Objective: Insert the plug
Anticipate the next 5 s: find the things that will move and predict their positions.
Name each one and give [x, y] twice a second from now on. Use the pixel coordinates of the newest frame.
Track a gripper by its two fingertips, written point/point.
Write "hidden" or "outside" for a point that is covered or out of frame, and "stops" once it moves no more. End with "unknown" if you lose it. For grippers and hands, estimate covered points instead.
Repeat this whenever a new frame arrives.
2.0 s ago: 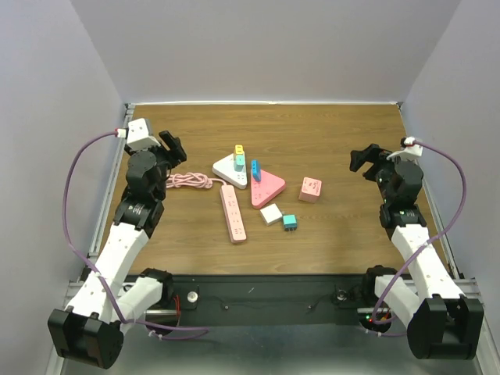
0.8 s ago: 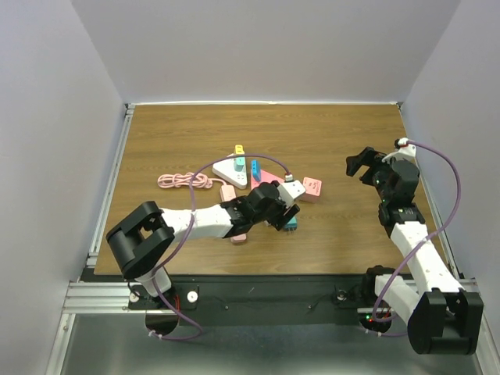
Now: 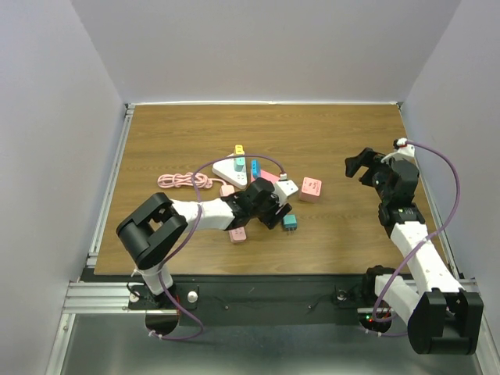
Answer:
white plug adapter: hidden hidden hidden [283, 158] [279, 155] [278, 153] [279, 152] [282, 153] [272, 163] [273, 177] hidden
robot's left gripper: [271, 204]/[281, 218] [270, 208]/[279, 220] [280, 200]/[293, 207] [282, 161]/[293, 153] [276, 157]/[283, 144] [279, 160]/[284, 147] [282, 160]/[286, 146] [257, 155]/[265, 137] [237, 158]/[254, 148] [245, 163]/[264, 160] [254, 168]/[272, 169]
robot's right gripper: [346, 158]/[369, 164] [345, 159]/[368, 165] [334, 155]/[357, 157] [304, 159]/[326, 157] [278, 164]/[300, 160] [270, 156]/[293, 151] [276, 150]/[283, 148] [287, 147]/[296, 146] [269, 167]/[276, 162] [270, 186]/[276, 180] [276, 190]/[282, 184]

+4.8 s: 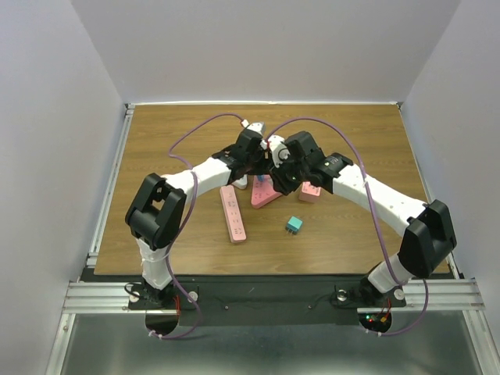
white plug adapter: hidden [282, 180] [285, 183] [280, 183] hidden hidden hidden hidden hidden [270, 191] hidden
robot's left gripper: [257, 168]/[276, 168] [259, 168]/[264, 169] [269, 170]/[273, 171] [262, 166]/[283, 175] [220, 148]/[243, 148] [212, 156]/[235, 155] [205, 156]/[228, 155] [200, 157]/[224, 156] stops
robot's right gripper: [273, 189]/[278, 183] [279, 191]/[284, 185] [282, 192]/[288, 186] [280, 192]/[285, 186] [269, 203]/[273, 197] [263, 198]/[267, 192] [262, 199]/[266, 193] [264, 203]/[268, 196] [265, 199]/[268, 192] [269, 198]/[273, 191] [269, 199]/[273, 193]

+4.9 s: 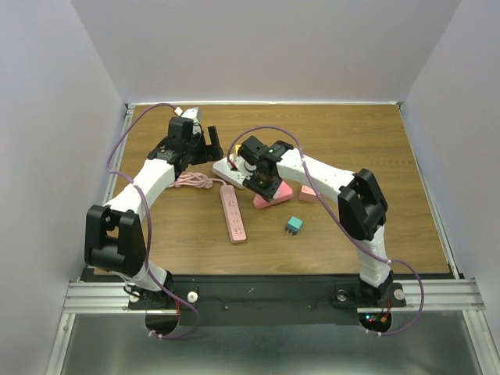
white plug adapter: hidden hidden hidden [272, 196] [271, 195] [273, 195] [276, 196] [279, 198] [273, 184] [265, 162] [262, 173]
robot's left gripper: [200, 157]/[223, 153] [200, 157]/[223, 153] [200, 157]/[223, 153] [200, 157]/[223, 153] [201, 157]/[224, 154] [201, 157]/[224, 154] [202, 157]/[224, 154] [202, 157]/[224, 154] [200, 151]/[223, 150] [210, 148]/[230, 159] [237, 163]/[247, 179]
robot's right gripper: [269, 199]/[273, 193] [270, 203]/[274, 196] [271, 202]/[275, 196] [270, 202]/[274, 195] [269, 202]/[273, 196] [273, 202]/[277, 195] [276, 201]/[280, 194] [279, 203]/[283, 196] [259, 184]/[263, 177] [264, 170]/[267, 164] [262, 186]/[262, 180]

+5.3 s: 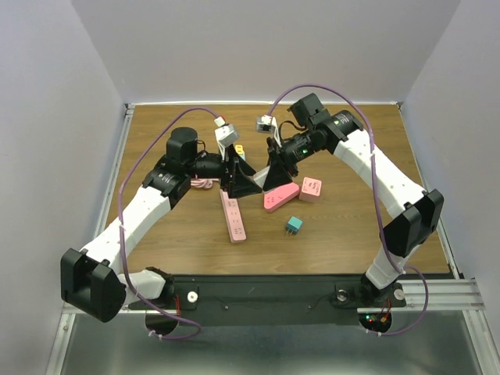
white plug adapter: [263, 179] [266, 181] [268, 185] [269, 186] [270, 180] [270, 178] [271, 179] [275, 176] [287, 171] [284, 191] [279, 193]
robot's left gripper: [256, 172]/[261, 189] [263, 172]/[266, 185] [268, 180]/[269, 185] [264, 185]/[266, 191] [261, 177]/[266, 183] [262, 173]/[267, 179] [264, 175]/[269, 181] [262, 175]/[269, 181] [252, 177]/[266, 186] [227, 173]/[243, 175] [221, 172]/[236, 172]
robot's right gripper: [262, 188]/[262, 182] [264, 191]/[263, 186] [266, 192]/[266, 187] [268, 190]/[271, 179] [272, 169]/[280, 163] [266, 166]/[279, 170] [262, 173]/[271, 176] [261, 173]/[272, 176] [279, 160]/[293, 162] [273, 191]/[290, 190] [272, 187]/[289, 186]

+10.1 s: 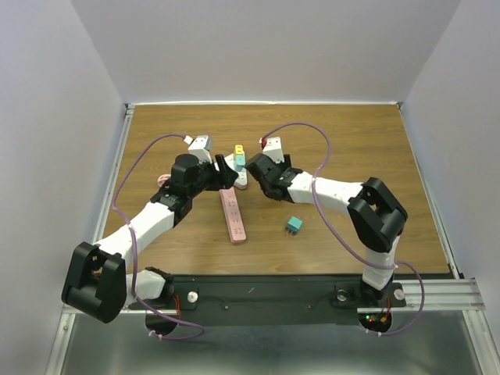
teal plug adapter: [294, 225] [294, 225] [294, 225] [294, 225] [294, 225] hidden [297, 223] [300, 224] [301, 224] [297, 220] [295, 215]
robot's left gripper: [223, 174]/[237, 174] [221, 174]/[236, 174] [231, 183]/[251, 186] [272, 214]/[291, 225] [289, 224]/[308, 238] [286, 221]/[305, 234] [284, 217]/[301, 231] [292, 221]/[304, 236] [295, 224]/[302, 233] [289, 219]/[297, 228] [285, 213]/[294, 222]
robot's right gripper: [270, 179]/[286, 177] [275, 164]/[290, 162] [265, 162]/[291, 157] [302, 151]/[329, 154] [313, 154]/[339, 158] [312, 155]/[338, 159] [309, 157]/[335, 160] [308, 159]/[334, 162] [306, 168]/[331, 170] [292, 203]/[309, 205] [288, 212]/[297, 214]

